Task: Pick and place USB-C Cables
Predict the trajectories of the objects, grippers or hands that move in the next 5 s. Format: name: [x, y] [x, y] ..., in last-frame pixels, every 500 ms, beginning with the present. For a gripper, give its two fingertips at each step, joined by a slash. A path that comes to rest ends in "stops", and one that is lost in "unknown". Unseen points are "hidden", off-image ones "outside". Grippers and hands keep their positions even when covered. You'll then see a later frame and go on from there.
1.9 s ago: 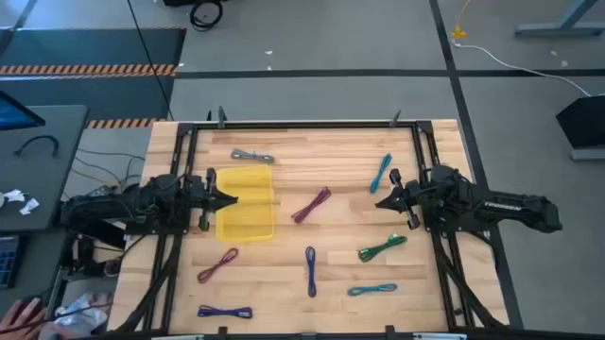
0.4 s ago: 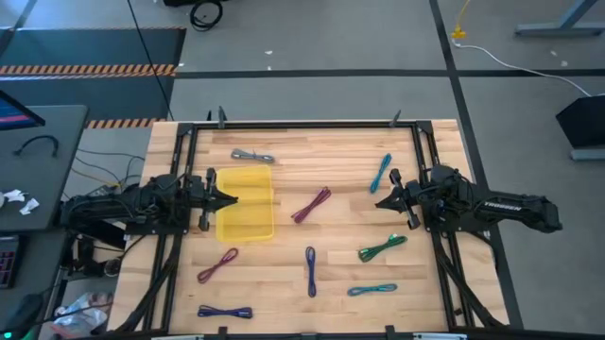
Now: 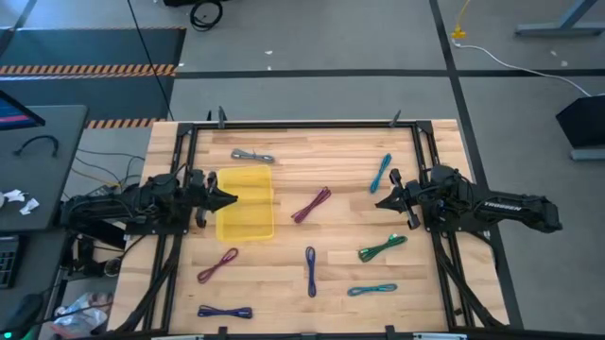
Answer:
robot's left gripper: [237, 198]/[237, 199] [232, 192]/[232, 193] [209, 174]/[208, 175] [208, 164]/[207, 166] [223, 158]/[223, 158] [231, 169]/[231, 169] [211, 193]/[211, 194] [210, 209]/[210, 210] [198, 232]/[201, 235] [207, 266]/[216, 273] [209, 270]/[218, 278]
robot's right gripper: [376, 205]/[375, 204] [376, 205]/[375, 204] [375, 202]/[375, 201] [433, 176]/[433, 175] [446, 175]/[445, 174] [418, 157]/[417, 156] [427, 155]/[427, 154] [417, 140]/[417, 140] [404, 133]/[403, 129] [390, 129]/[389, 123] [391, 125]/[390, 119]

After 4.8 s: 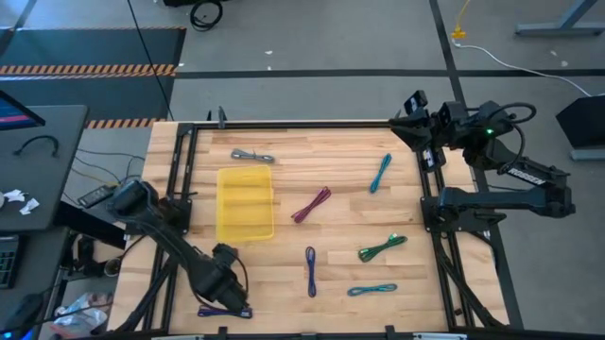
dark red coiled cable: [217, 265] [217, 265] [217, 265] [217, 265] [218, 266] [219, 267] [220, 268] [226, 247] [238, 194] [238, 178] [242, 197]
robot's left gripper: [207, 270]/[217, 277] [209, 271]/[219, 278] [211, 270]/[219, 276] [215, 272]/[218, 274] [211, 264]/[221, 273] [214, 268]/[223, 277] [215, 271]/[221, 277] [234, 278]/[235, 278] [238, 200]/[238, 200] [240, 186]/[241, 186] [245, 198]/[245, 199]

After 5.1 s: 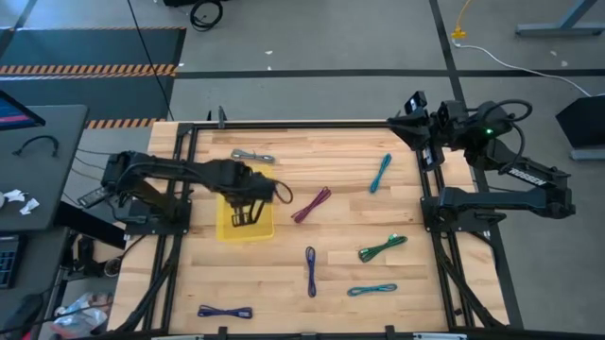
dark red coiled cable: [242, 201] [242, 176] [242, 176] [242, 177] [242, 178] [243, 181] [249, 178] stops
robot's left gripper: [244, 195]/[244, 196] [239, 175]/[239, 175] [236, 186]/[236, 186] [238, 184]/[238, 185] [240, 182]/[240, 182] [240, 185]/[240, 186] [248, 174]/[248, 183] [254, 169]/[258, 178] [260, 136]/[266, 148] [222, 112]/[231, 124] [205, 118]/[216, 129]
robot's right gripper: [389, 124]/[387, 119] [388, 123]/[387, 118] [388, 122]/[387, 117] [388, 120]/[387, 115] [388, 120]/[387, 115] [388, 120]/[387, 115] [388, 120]/[387, 115] [372, 132]/[371, 128] [337, 170]/[337, 167] [326, 195]/[325, 191] [315, 210]/[311, 202]

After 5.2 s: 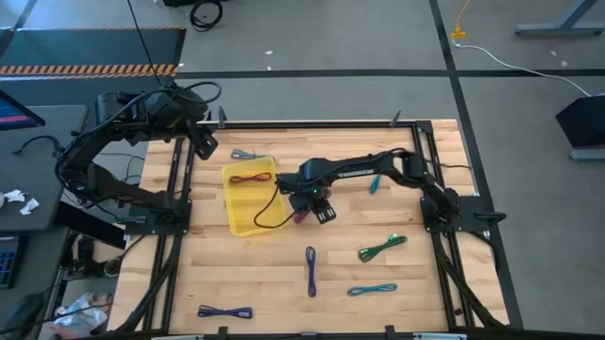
magenta coiled cable: [311, 205] [315, 203] [318, 201] [303, 175] [306, 144] [300, 136] [293, 138] [284, 143] [275, 150] [249, 172] [250, 182]
robot's left gripper: [205, 118]/[216, 129] [205, 118]/[216, 129] [206, 118]/[216, 129] [218, 119]/[227, 130] [285, 126]/[289, 140] [301, 128]/[303, 142] [308, 123]/[311, 136] [309, 129]/[309, 130] [296, 136]/[296, 137] [248, 172]/[249, 173] [260, 184]/[260, 185]
robot's right gripper: [319, 209]/[315, 201] [319, 210]/[316, 204] [325, 204]/[324, 203] [297, 177]/[297, 175] [307, 145]/[307, 143] [308, 140]/[307, 139] [301, 144]/[301, 143] [305, 148]/[304, 140] [335, 141]/[336, 121] [368, 123]/[371, 105] [362, 126]/[365, 108]

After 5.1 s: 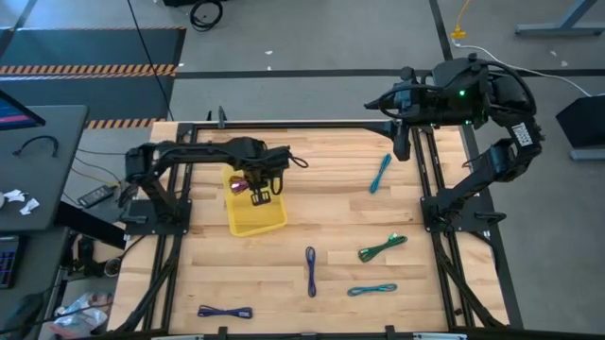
magenta coiled cable: [251, 183] [251, 183] [251, 184] [250, 184] [250, 184] [251, 184] [249, 183] [239, 187] [231, 195] [233, 192] [237, 186]
robot's left gripper: [260, 183]/[260, 184] [258, 182]/[258, 182] [257, 186]/[258, 187] [259, 186]/[259, 187] [255, 188]/[255, 189] [256, 186]/[256, 187] [256, 187]/[256, 188] [244, 186]/[244, 187] [237, 197]/[237, 198] [216, 185]/[217, 186] [234, 192]/[234, 193]

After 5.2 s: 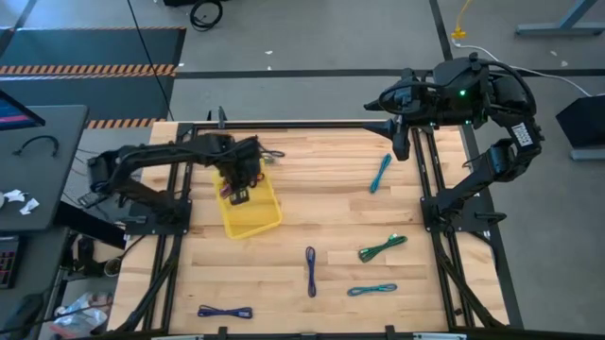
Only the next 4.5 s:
robot's left gripper: [248, 185]/[248, 186] [246, 183]/[246, 184] [251, 188]/[251, 189] [252, 192]/[252, 193] [255, 191]/[255, 192] [256, 189]/[257, 193] [262, 181]/[263, 187] [280, 162]/[281, 169] [283, 150]/[286, 158] [255, 134]/[260, 143]
robot's right gripper: [361, 126]/[364, 108] [361, 126]/[364, 109] [361, 126]/[365, 109] [362, 127]/[365, 109] [362, 127]/[365, 110] [362, 127]/[365, 110] [362, 128]/[365, 111] [364, 128]/[367, 112] [365, 137]/[371, 123] [333, 166]/[335, 156]

